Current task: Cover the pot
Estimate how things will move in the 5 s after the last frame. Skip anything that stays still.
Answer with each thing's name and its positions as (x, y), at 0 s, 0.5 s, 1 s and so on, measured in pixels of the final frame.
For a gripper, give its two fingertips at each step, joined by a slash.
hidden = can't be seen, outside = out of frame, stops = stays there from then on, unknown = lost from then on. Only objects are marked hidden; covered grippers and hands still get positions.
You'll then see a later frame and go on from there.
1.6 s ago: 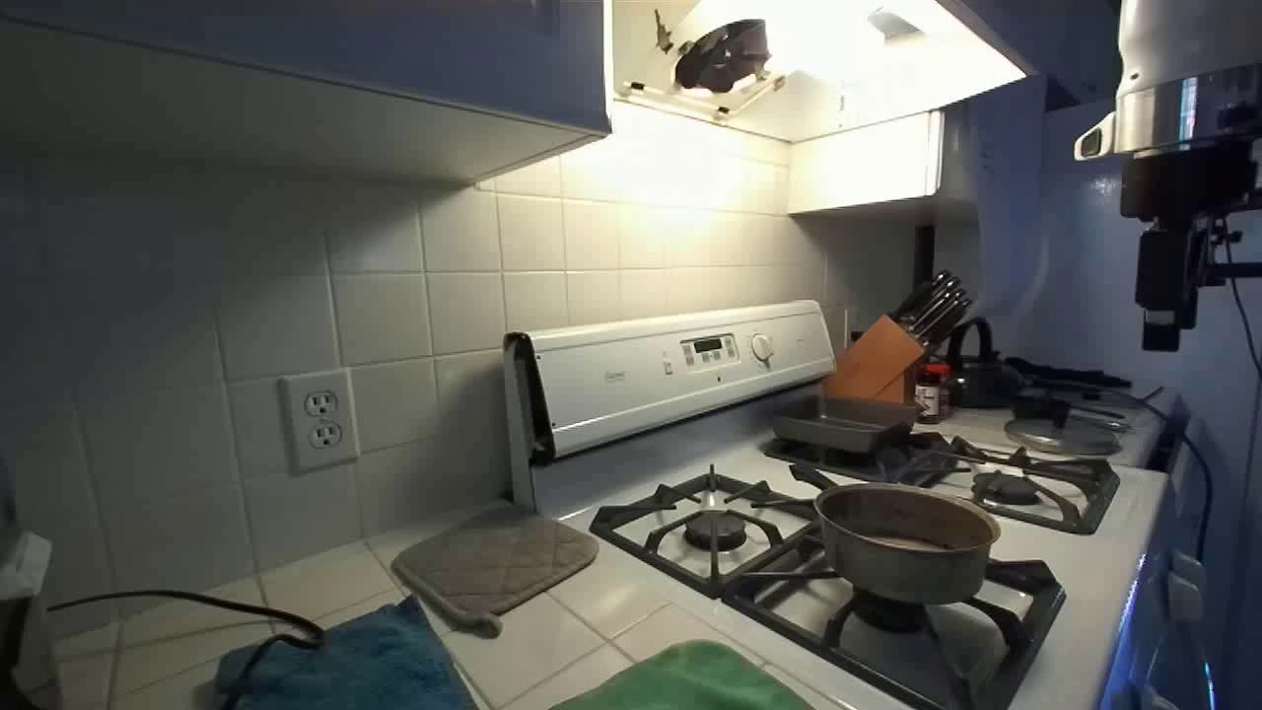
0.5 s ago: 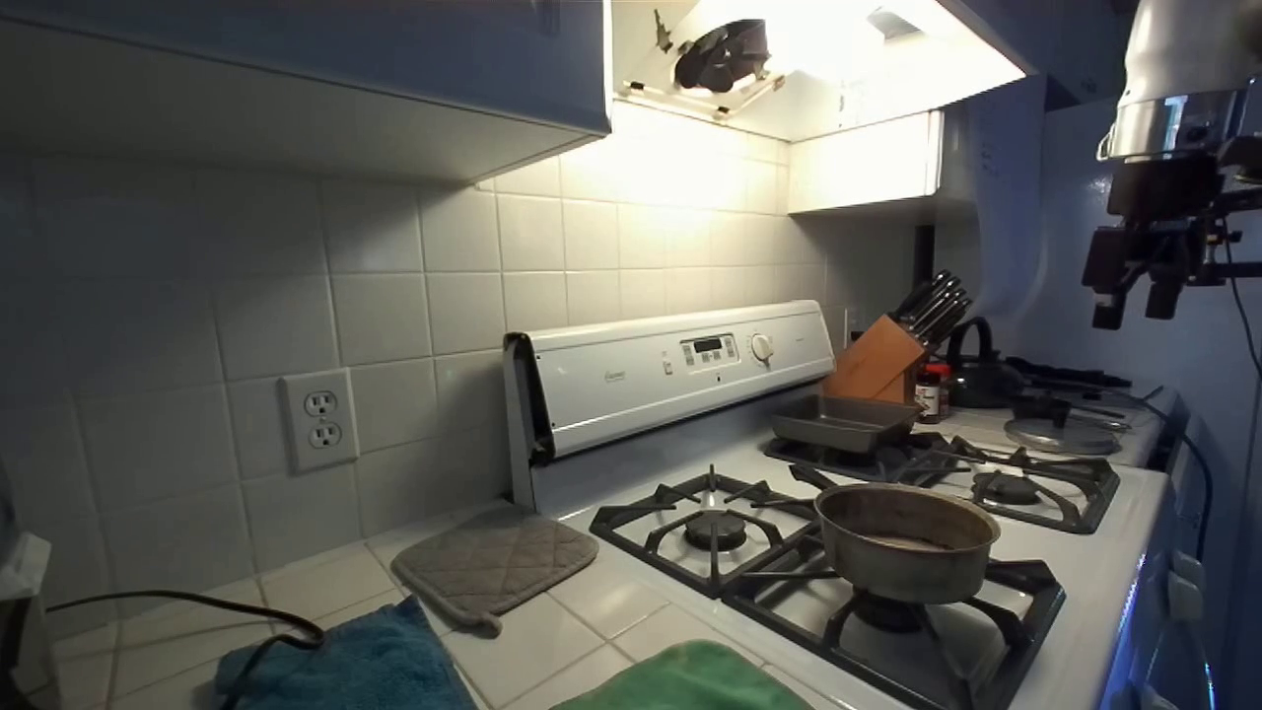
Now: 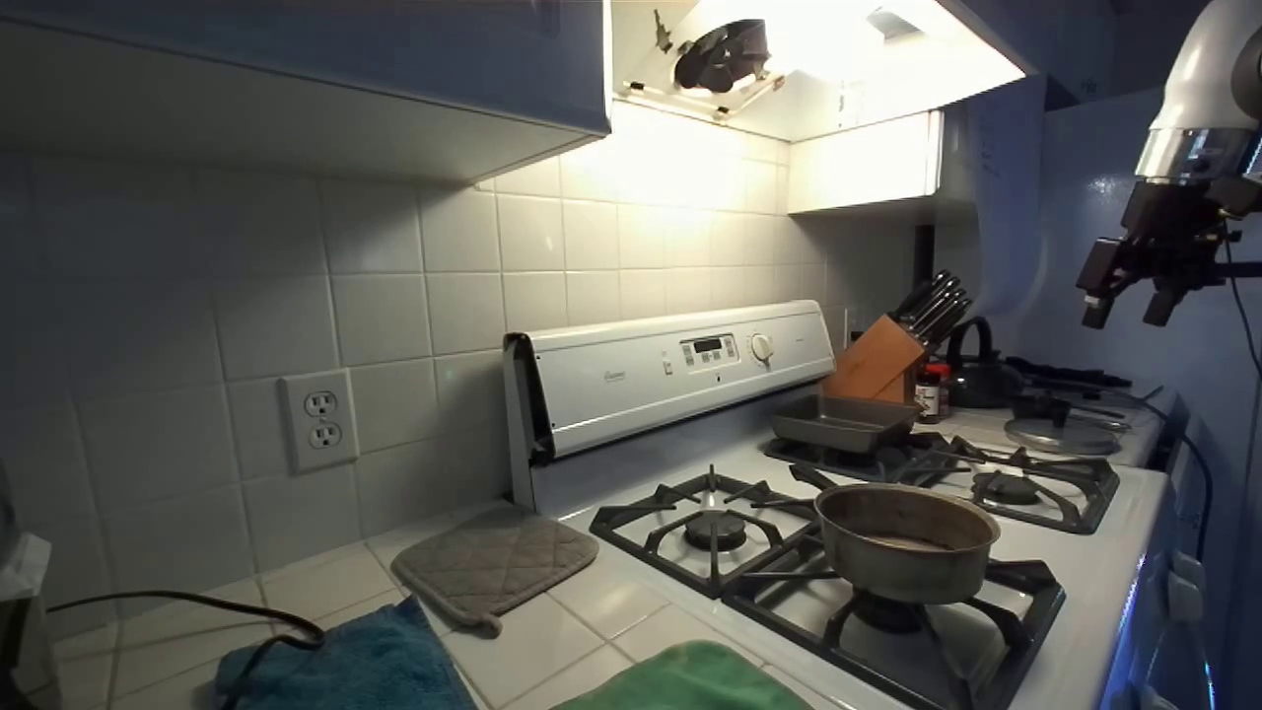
gripper: (1152, 323)/(1095, 327) (1159, 327)/(1100, 330) (1157, 346)/(1091, 346) (1135, 371)/(1073, 372) (1124, 381)/(1067, 385) (1122, 380)/(1064, 383) (1122, 393)/(1063, 395) (1103, 402)/(1048, 405) (1093, 411)/(1040, 416) (1093, 414)/(1040, 419) (1084, 418)/(1043, 421)

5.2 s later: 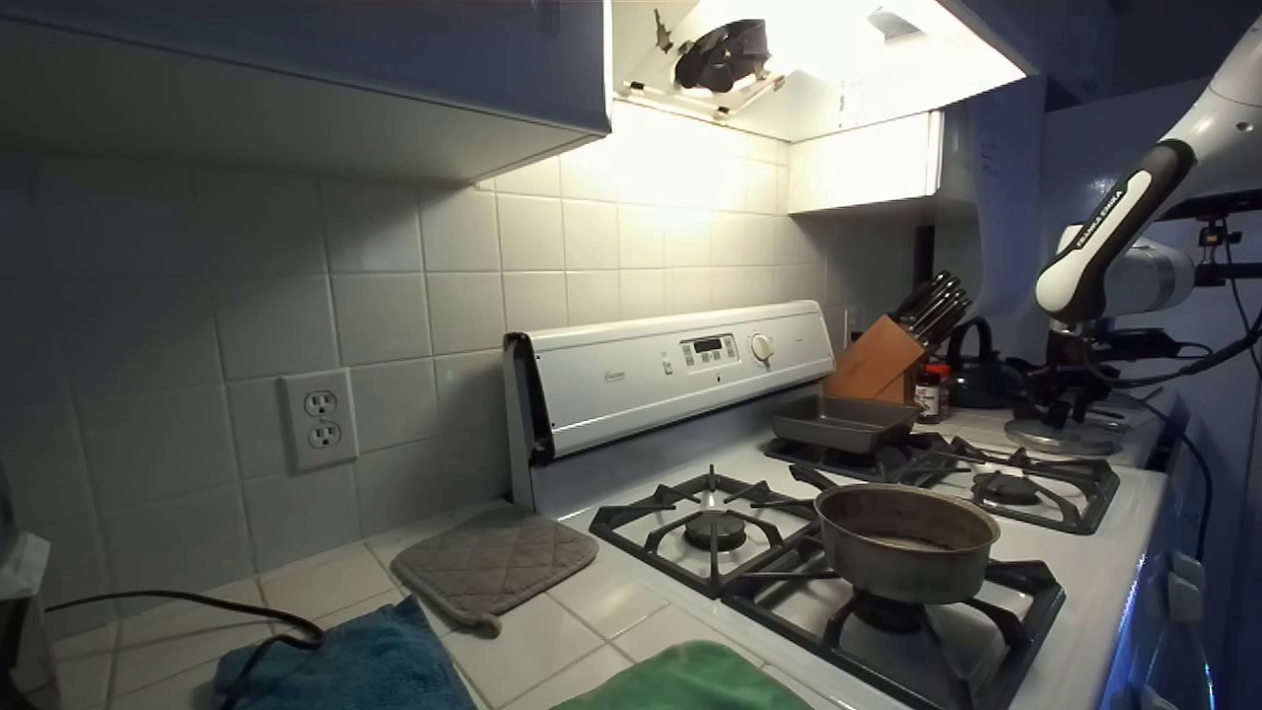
silver pot lid with black knob: (1061, 434) (1055, 426) (1049, 419) (1041, 411) (1001, 399) (969, 389) (963, 390) (957, 388) (898, 371) (812, 378) (791, 375)
gripper: (1079, 420)/(1048, 423) (1070, 421)/(1055, 423) (1067, 420)/(1053, 421) (1048, 397)/(1035, 397) (1009, 379)/(998, 380) (976, 376)/(966, 378) (973, 378)/(964, 379) (973, 378)/(964, 379) (904, 355)/(898, 358) (812, 362)/(810, 365) (792, 360)/(793, 364)

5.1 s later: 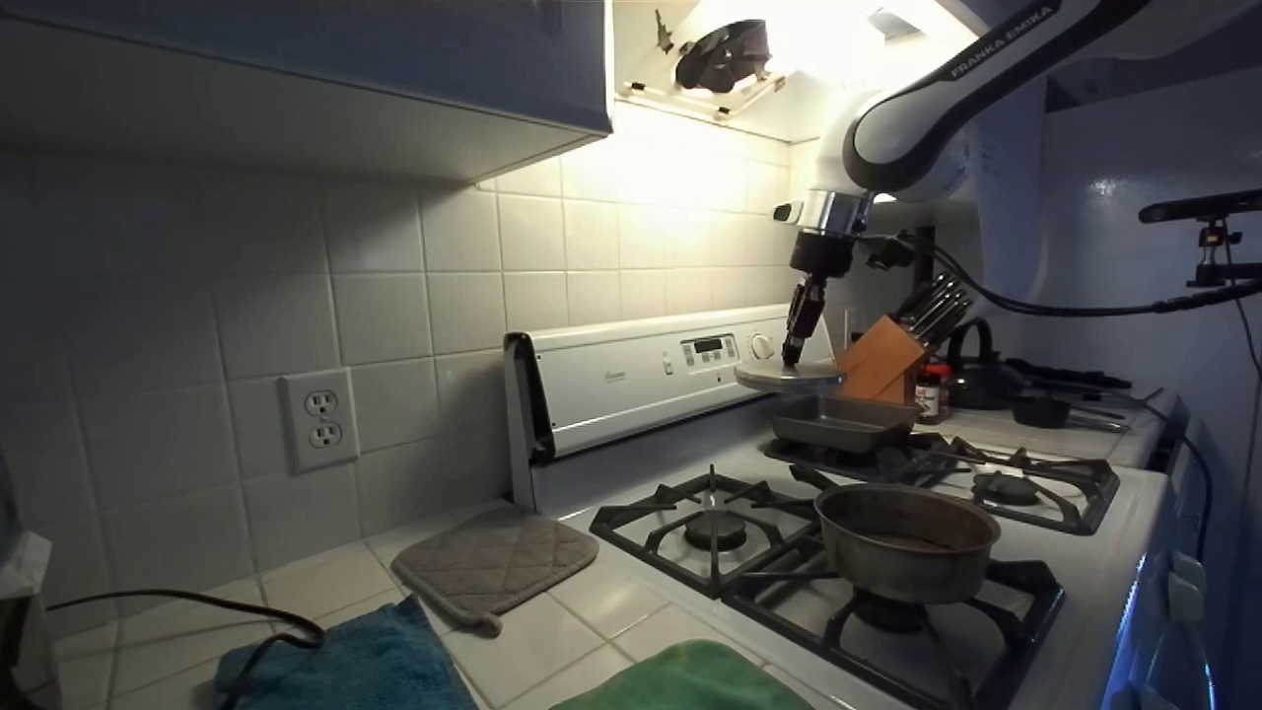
silver pot lid with black knob: (789, 375) (778, 378) (776, 383) (774, 391) (773, 403) (771, 416) (788, 436) (822, 456) (852, 476) (879, 481) (907, 480)
gripper: (789, 358)/(791, 362) (776, 362)/(778, 365) (773, 367)/(776, 370) (770, 369)/(774, 372) (757, 371)/(761, 374) (765, 392)/(767, 395) (784, 412)/(786, 418) (816, 428)/(820, 434) (843, 450)/(847, 456) (879, 454)/(883, 462) (929, 468)/(933, 477)

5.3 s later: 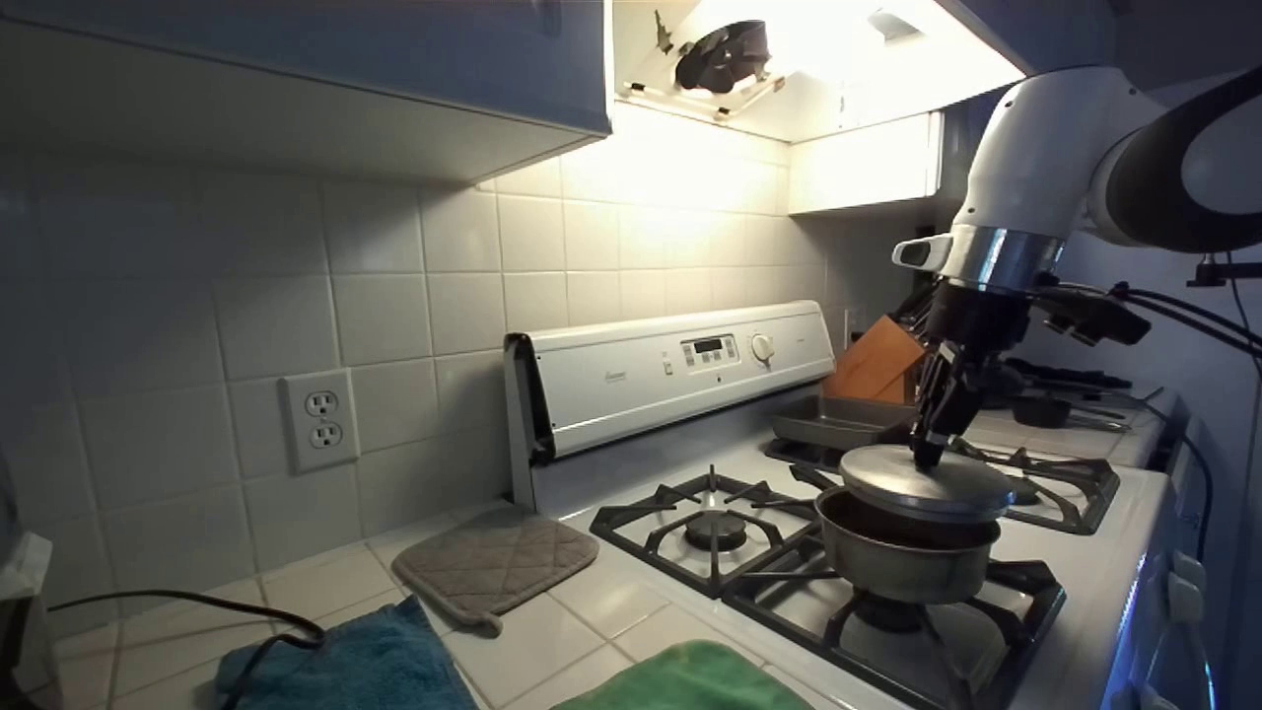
silver pot lid with black knob: (925, 479) (904, 466) (885, 469) (855, 479) (845, 486) (849, 491) (857, 500) (864, 504) (869, 506) (877, 508) (889, 509)
gripper: (920, 453)/(923, 461) (899, 438)/(902, 446) (881, 440)/(884, 449) (850, 451)/(854, 460) (841, 457)/(845, 467) (843, 460)/(848, 470) (852, 469)/(856, 478) (860, 476)/(864, 486) (861, 477)/(864, 486) (873, 480)/(876, 488) (884, 481)/(887, 489)

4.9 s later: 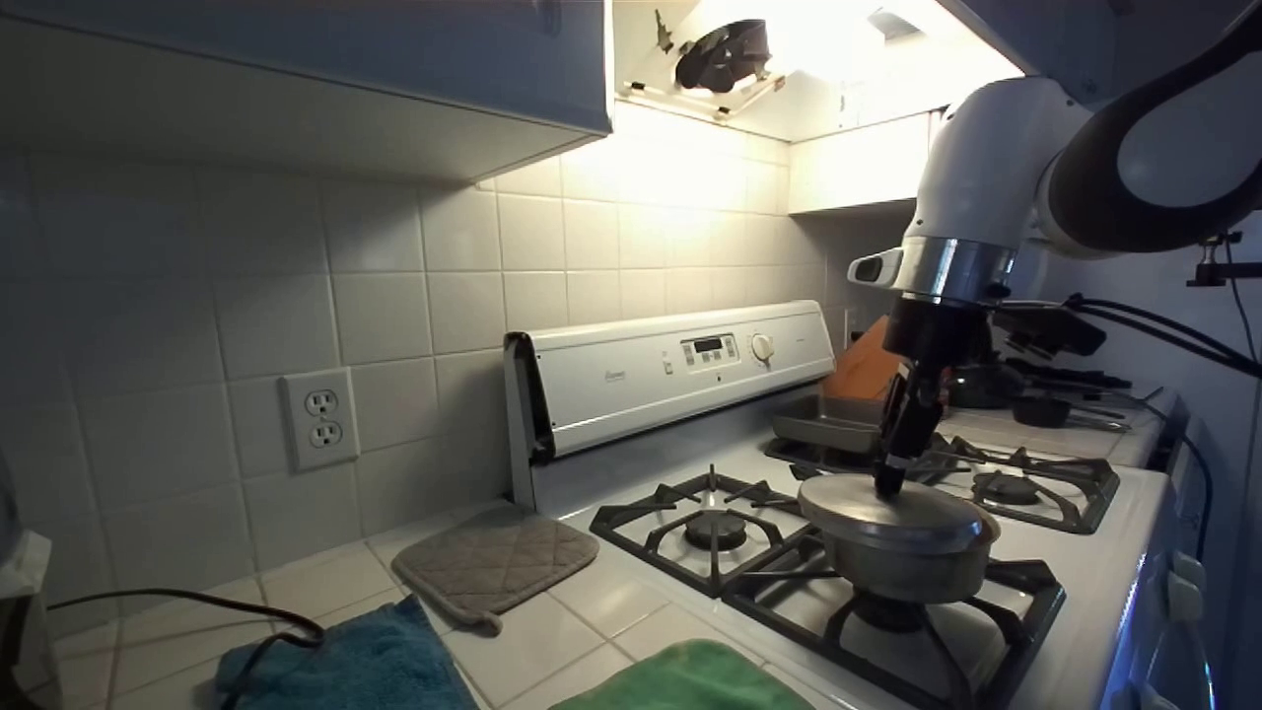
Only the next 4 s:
silver pot lid with black knob: (887, 509) (900, 510) (909, 511) stops
gripper: (883, 481)/(885, 489) (896, 482)/(898, 489) (906, 484)/(907, 492) (909, 483)/(910, 491) (909, 482)/(910, 491) (910, 466)/(913, 489) (886, 432)/(886, 454) (864, 401)/(851, 415) (858, 393)/(837, 403)

